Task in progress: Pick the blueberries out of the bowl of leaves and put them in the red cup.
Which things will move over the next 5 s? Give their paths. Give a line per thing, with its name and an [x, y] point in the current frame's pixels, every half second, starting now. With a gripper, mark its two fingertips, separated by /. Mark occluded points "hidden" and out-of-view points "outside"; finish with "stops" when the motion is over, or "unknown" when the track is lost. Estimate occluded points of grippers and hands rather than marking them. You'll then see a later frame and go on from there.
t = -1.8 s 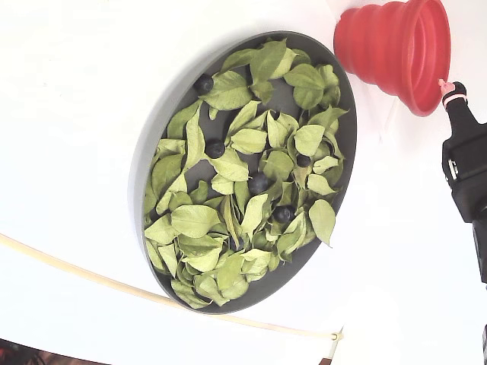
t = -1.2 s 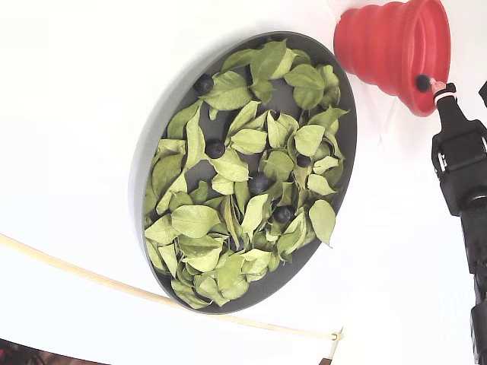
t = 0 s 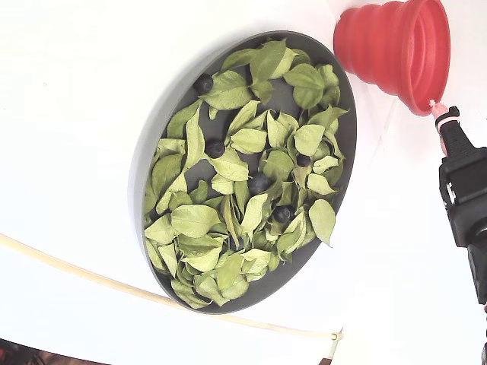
gripper: [446, 124]/[443, 113] [413, 145]/[410, 135] [416, 160]/[413, 150] [389, 176]/[385, 167] [380, 184]/[376, 174] [347, 189]/[343, 180] [327, 191]/[321, 180] [321, 180]/[314, 167] [315, 174]/[308, 161] [313, 170]/[306, 158] [311, 168]/[305, 155]

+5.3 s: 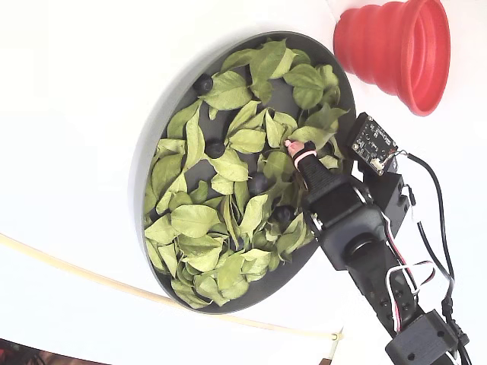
gripper: [306, 167]/[299, 154] [309, 160]/[303, 148] [308, 159]/[304, 151] [308, 159]/[306, 155] [308, 161]/[306, 158] [308, 161]/[306, 158] [327, 155]/[326, 152] [331, 155]/[327, 149] [332, 158]/[327, 151] [311, 162]/[306, 155] [319, 159]/[314, 152]

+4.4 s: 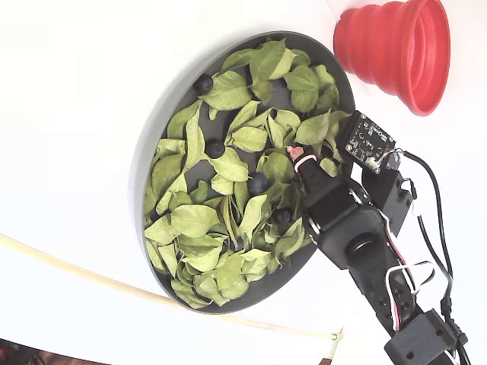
gripper: [310, 165]/[305, 158] [317, 160]/[312, 153] [315, 162]/[310, 155] [306, 165]/[301, 159] [310, 162]/[308, 159] [308, 162]/[308, 161] [312, 161]/[312, 160] [315, 158]/[314, 157] [314, 159]/[313, 157] [316, 160]/[312, 155] [333, 156]/[329, 151]

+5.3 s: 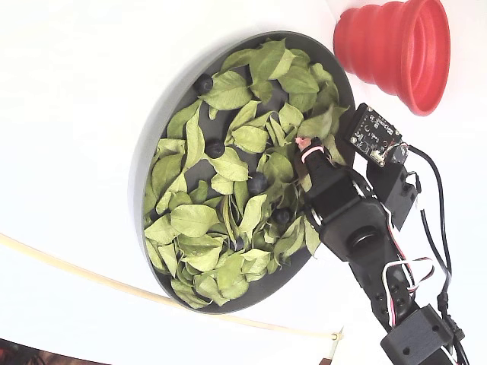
gripper: [320, 155]/[316, 150] [318, 156]/[314, 150] [310, 157]/[306, 151] [309, 155]/[306, 152] [309, 157]/[307, 155] [319, 154]/[318, 152] [332, 155]/[331, 152] [357, 151]/[356, 148] [384, 140]/[383, 138] [387, 139]/[385, 136] [405, 128]/[404, 126]

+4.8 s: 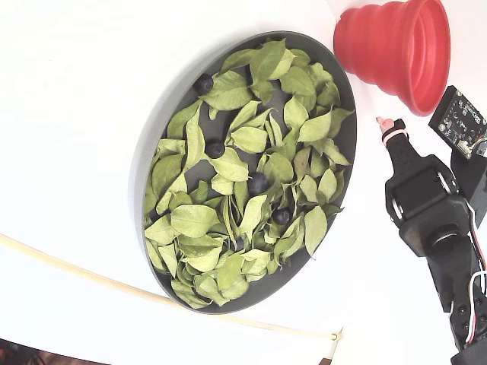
gripper: [396, 132]/[394, 130] [433, 121]/[431, 119] [462, 107]/[461, 104] [447, 96]/[446, 94] [444, 97]/[440, 85] [442, 98]/[437, 87] [446, 105]/[441, 95] [433, 106]/[428, 95] [416, 110]/[411, 101] [395, 118]/[388, 109] [353, 132]/[345, 124]

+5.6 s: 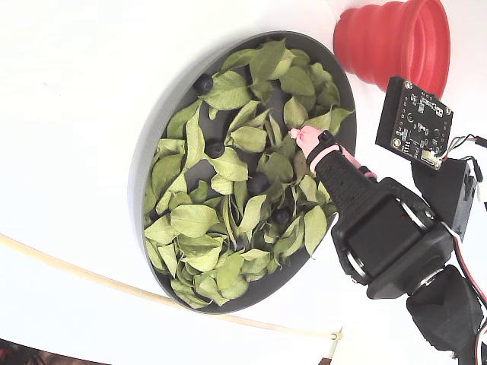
gripper: [324, 144]/[314, 137] [302, 158]/[291, 153] [281, 159]/[270, 154] [248, 162]/[234, 157] [246, 149]/[233, 143] [245, 151]/[232, 145] [241, 147]/[228, 141] [234, 149]/[221, 144] [231, 148]/[217, 143] [226, 157]/[212, 152] [223, 152]/[209, 147]

